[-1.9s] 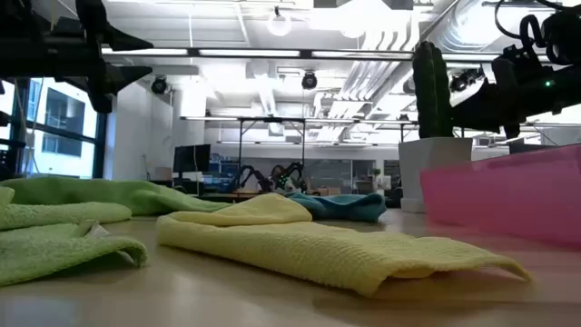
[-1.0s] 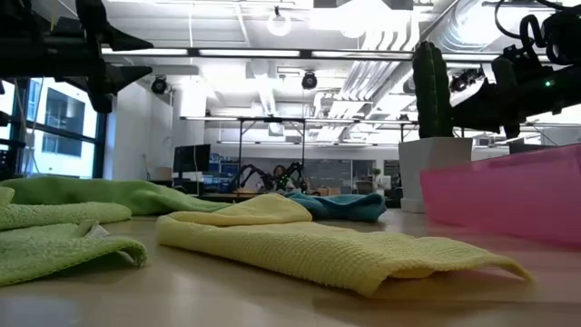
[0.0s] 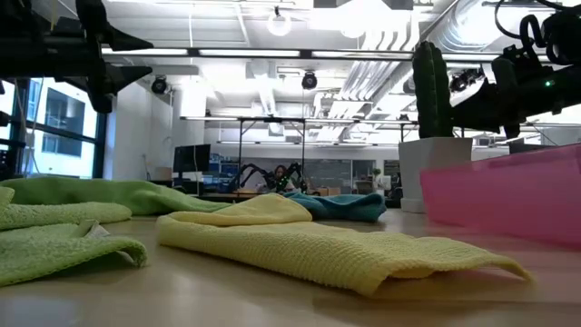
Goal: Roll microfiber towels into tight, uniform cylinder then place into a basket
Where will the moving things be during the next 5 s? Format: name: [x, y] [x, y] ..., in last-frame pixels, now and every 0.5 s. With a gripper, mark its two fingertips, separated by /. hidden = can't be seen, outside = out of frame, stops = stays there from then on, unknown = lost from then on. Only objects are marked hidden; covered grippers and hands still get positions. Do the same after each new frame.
robot's left gripper: [157, 58]/[158, 36] [157, 57]/[158, 36] [157, 57]/[158, 36] [157, 58]/[158, 36] [157, 58]/[158, 36] [157, 57]/[158, 35] outside outside outside [238, 26]/outside [163, 55]/outside
robot's right gripper: [446, 117]/[450, 124] [446, 117]/[450, 124] [446, 117]/[450, 124] [446, 117]/[450, 124] [446, 117]/[450, 124] [446, 117]/[450, 124] [446, 117]/[450, 123] [443, 84]/[446, 94] [450, 39]/[451, 52] [437, 28]/[435, 42] [398, 6]/[393, 21]

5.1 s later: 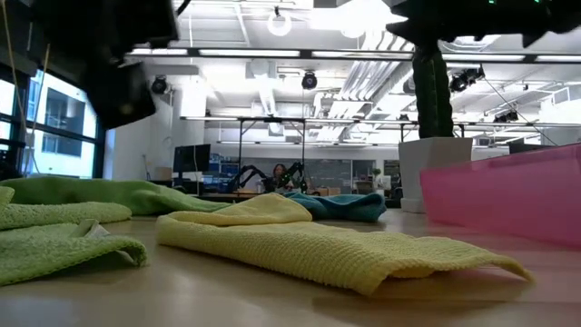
light green microfiber towel: [50, 240] [49, 238] [45, 223] [75, 207] [107, 199] [124, 198] [134, 197] stops
darker green microfiber towel: [104, 196] [104, 196] [108, 195] [134, 194] [150, 194] [154, 194] stops
teal microfiber towel: [330, 206] [330, 206] [330, 206] [330, 206] [330, 206] [330, 206] [330, 206] [327, 207] [310, 206] [278, 203] [266, 202]
robot's left gripper: [124, 73]/[99, 14] outside outside [113, 181]/[98, 197] [118, 180]/[122, 195] [150, 176]/[165, 184] [235, 144]/[249, 139] [299, 168]/[312, 162] [249, 198]/[264, 202] [227, 200]/[244, 201] [255, 157]/[268, 153]
robot's right gripper: [386, 14]/[382, 28] [354, 51]/[351, 64] [350, 62]/[348, 74] [347, 72]/[348, 80] [347, 71]/[348, 80] [343, 72]/[344, 82] [345, 88]/[347, 96] [379, 93]/[377, 103] [373, 89]/[373, 99] [370, 92]/[371, 99] [360, 81]/[361, 90]

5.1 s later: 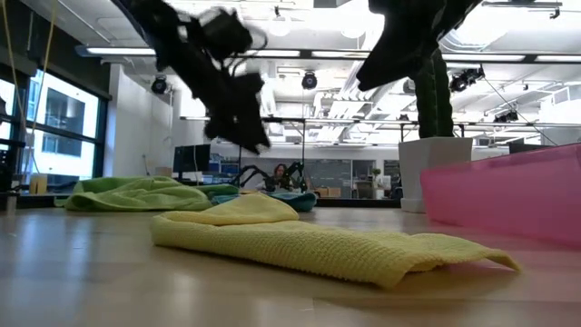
yellow microfiber towel: [312, 241] [312, 241] [313, 242] [313, 243] [314, 245] [316, 248] [318, 251] [318, 247] [309, 215] [260, 135] [236, 121]
robot's left gripper: [265, 140]/[273, 133] [281, 157]/[272, 150] [263, 198]/[249, 190] [260, 177]/[247, 169] [244, 180]/[239, 178] [255, 179]/[244, 174] [266, 189]/[255, 185] [246, 189]/[242, 187] [281, 82]/[281, 82] outside [275, 3]/[275, 3]
robot's right gripper: [358, 79]/[360, 88] [355, 102]/[357, 108] [350, 134]/[351, 139] [345, 130]/[346, 135] [344, 129]/[345, 134] [344, 129]/[345, 134] [344, 129]/[345, 134] [344, 129]/[345, 134] [335, 121]/[336, 125] [303, 79]/[300, 79] [297, 48]/[296, 50]

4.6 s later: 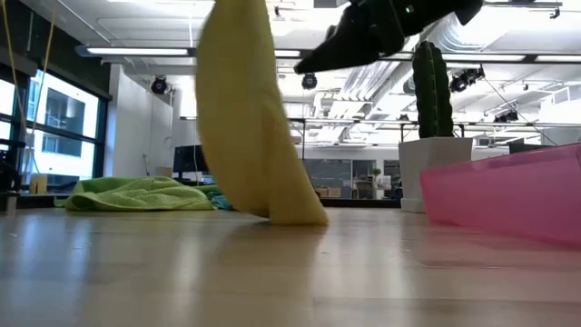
yellow microfiber towel: [249, 116] [233, 123] [218, 129] [242, 129] [267, 122] [279, 116] [290, 109] [299, 110] [314, 128] [336, 132] [340, 130]
robot's left gripper: outside [276, 3]/[276, 3] [224, 8]/[224, 8] [256, 10]/[256, 10] [267, 6]/[267, 6] [266, 10]/[266, 10] [265, 13]/[265, 13] [271, 28]/[271, 28] [289, 92]/[289, 92] [287, 96]/[287, 93] [299, 87]/[304, 84]
robot's right gripper: [297, 69]/[295, 70] [301, 33]/[298, 37] [308, 7]/[306, 14] [301, 36]/[299, 44] [290, 103]/[293, 109] [296, 121]/[300, 125] [309, 106]/[309, 106] [340, 23]/[340, 23] [342, 24]/[342, 24] [343, 23]/[343, 23] [341, 18]/[341, 18]

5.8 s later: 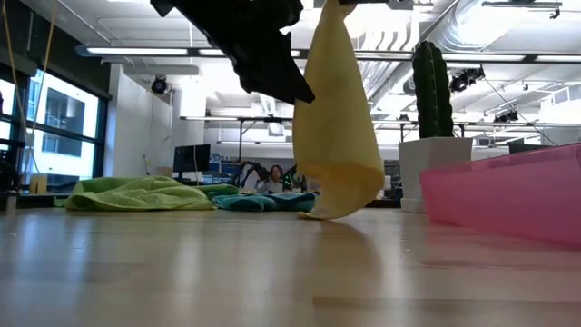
yellow microfiber towel: [338, 124] [335, 122] [327, 116] [297, 89] [283, 52] [274, 84] [273, 111] [274, 132] [260, 151] [237, 170] [220, 187]
robot's left gripper: [311, 90]/[316, 83] [314, 112]/[319, 108] [285, 107]/[285, 107] [245, 21]/[245, 21] [234, 5]/[234, 5] [232, 6]/[232, 6] [225, 23]/[225, 23] [215, 56]/[215, 56] [167, 95]/[167, 95] [118, 86]/[118, 86] [117, 139]/[117, 139]
robot's right gripper: [336, 0]/[336, 0] outside outside outside outside [332, 15]/[332, 15] [337, 38]/[337, 38] [352, 71]/[352, 71] [369, 125]/[369, 125] [370, 128]/[370, 128] [345, 166]/[345, 166]

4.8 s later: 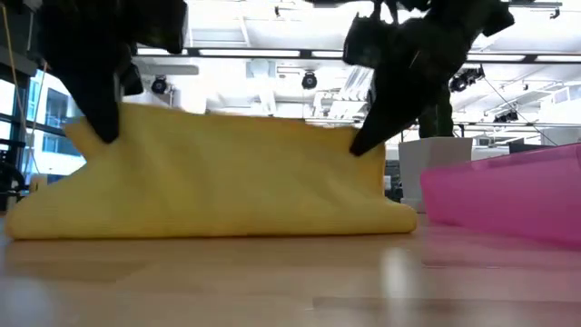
yellow microfiber towel: [222, 182] [217, 195] [216, 202] [212, 205] [208, 208] [204, 210] [201, 211] [204, 216] stops
robot's left gripper: [114, 120]/[114, 120] [122, 157]/[122, 157] [129, 165]/[129, 165] [129, 165]/[129, 165] [144, 165]/[144, 165] [141, 166]/[141, 166] [131, 167]/[131, 167] [134, 168]/[130, 168] [150, 151]/[146, 151] [167, 157]/[164, 154] [120, 213]/[112, 216]
robot's right gripper: [352, 154]/[352, 154] [335, 167]/[335, 167] [331, 185]/[331, 185] [326, 181]/[326, 181] [329, 179]/[330, 176] [318, 195]/[320, 194] [318, 216]/[321, 214] [316, 215]/[319, 213] [303, 201]/[306, 201] [310, 220]/[314, 218] [312, 225]/[317, 222]

